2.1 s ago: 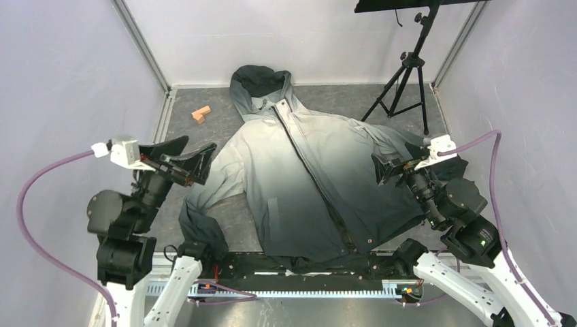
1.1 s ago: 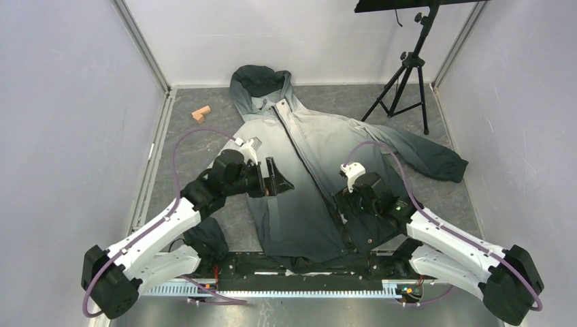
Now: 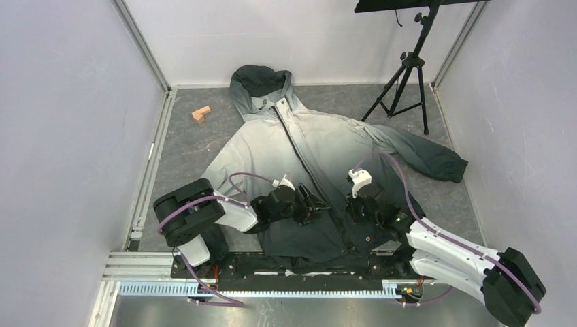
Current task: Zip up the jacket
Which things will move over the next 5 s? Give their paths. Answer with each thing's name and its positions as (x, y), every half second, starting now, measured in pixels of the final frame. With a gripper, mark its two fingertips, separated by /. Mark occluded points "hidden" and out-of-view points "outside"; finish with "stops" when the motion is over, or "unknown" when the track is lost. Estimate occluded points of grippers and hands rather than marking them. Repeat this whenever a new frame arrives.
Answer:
left gripper: (325, 202)/(330, 208) (330, 200)/(334, 203) (333, 201)/(336, 204) (333, 200)/(336, 203) (329, 196)/(332, 199) (331, 190)/(333, 192) (333, 186)/(335, 189) (339, 184)/(340, 187) (338, 183)/(339, 186) (333, 186)/(339, 193) (334, 203)/(340, 210)
right gripper: (347, 214)/(353, 223) (346, 209)/(352, 218) (346, 207)/(352, 216) (348, 204)/(353, 214) (348, 201)/(354, 210) (346, 199)/(352, 209) (338, 216)/(346, 226) (332, 207)/(344, 219) (339, 200)/(348, 215) (344, 197)/(351, 211) (346, 192)/(352, 205)

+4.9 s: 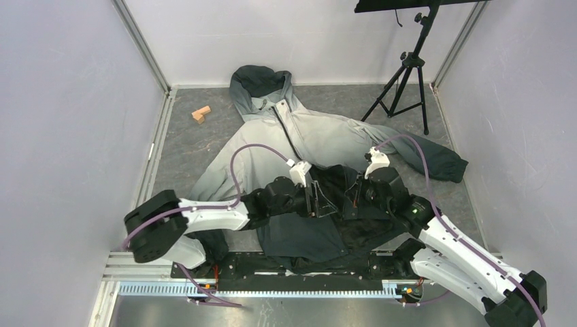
left gripper: (332, 203)/(338, 210) (342, 203)/(347, 210) (344, 204)/(346, 208) (342, 200)/(344, 203) (343, 196)/(345, 199) (343, 196)/(345, 199) (340, 198)/(341, 200) (343, 190)/(345, 193) (343, 186)/(345, 189) (343, 187)/(344, 190) (339, 196)/(341, 199)
right gripper: (346, 192)/(352, 205) (347, 190)/(352, 204) (347, 190)/(352, 203) (348, 196)/(356, 211) (340, 213)/(355, 225) (339, 213)/(353, 223) (345, 214)/(356, 225) (333, 211)/(349, 226) (335, 200)/(352, 219) (341, 196)/(355, 215) (350, 201)/(361, 217)

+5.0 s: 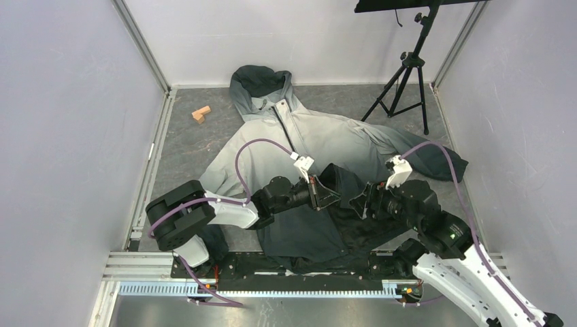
left gripper: (339, 196)/(341, 199) (339, 199)/(341, 202) (340, 200)/(342, 202) (343, 200)/(344, 202) (341, 200)/(344, 206) (333, 224)/(324, 229) (334, 232)/(318, 242) (337, 231)/(319, 247) (333, 227)/(319, 240) (322, 226)/(314, 233) (321, 218)/(314, 224)
right gripper: (350, 201)/(361, 217) (340, 195)/(351, 207) (336, 192)/(345, 203) (337, 192)/(346, 202) (341, 192)/(349, 204) (347, 189)/(353, 202) (354, 188)/(359, 202) (360, 189)/(364, 202) (362, 189)/(366, 203) (364, 190)/(366, 204) (356, 194)/(361, 208)

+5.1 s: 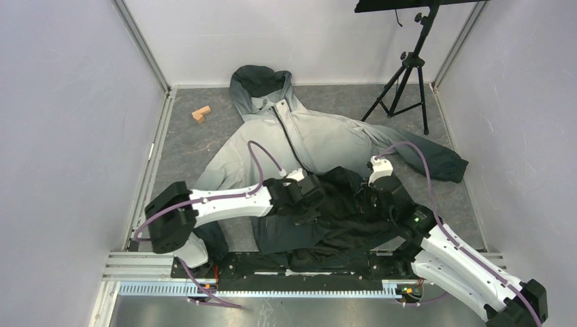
left gripper: (321, 217)/(315, 223) (326, 233)/(319, 237) (337, 244)/(323, 255) (337, 245)/(324, 257) (336, 242)/(325, 251) (332, 235)/(324, 242) (329, 226)/(326, 230) (331, 217)/(328, 220) (331, 212)/(329, 216) stops
right gripper: (355, 195)/(361, 209) (353, 198)/(359, 212) (356, 196)/(362, 210) (358, 196)/(363, 210) (358, 197)/(363, 211) (356, 197)/(361, 212) (351, 200)/(357, 213) (346, 203)/(353, 212) (344, 202)/(352, 212) stops

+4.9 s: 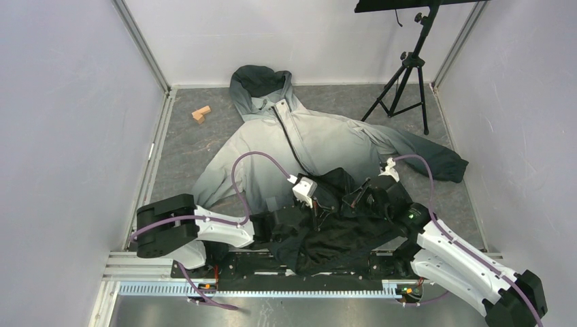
left gripper: (333, 210)/(331, 213) (333, 209)/(331, 212) (333, 208)/(332, 212) (334, 207)/(332, 211) (335, 207)/(334, 210) (336, 206)/(335, 210) (338, 208)/(338, 212) (342, 215)/(341, 219) (345, 222)/(345, 226) (341, 219)/(341, 223) (339, 216)/(340, 220)
right gripper: (343, 199)/(351, 208) (343, 198)/(351, 206) (343, 196)/(351, 205) (344, 195)/(351, 203) (345, 194)/(352, 202) (345, 192)/(351, 200) (344, 191)/(350, 198) (343, 190)/(349, 197) (342, 189)/(348, 196) (342, 193)/(348, 200) (343, 195)/(350, 203)

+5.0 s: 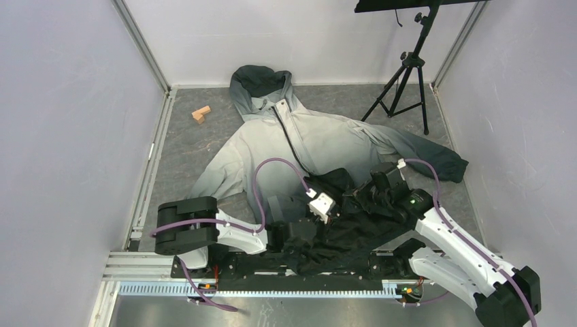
left gripper: (339, 216)/(340, 220) (336, 223)/(336, 227) (333, 230)/(333, 233) (331, 234)/(331, 236) stops
right gripper: (343, 194)/(350, 202) (346, 203)/(354, 209) (345, 204)/(353, 209) (343, 208)/(351, 213) (341, 222)/(351, 227) (339, 235)/(350, 241) (337, 236)/(348, 242) stops

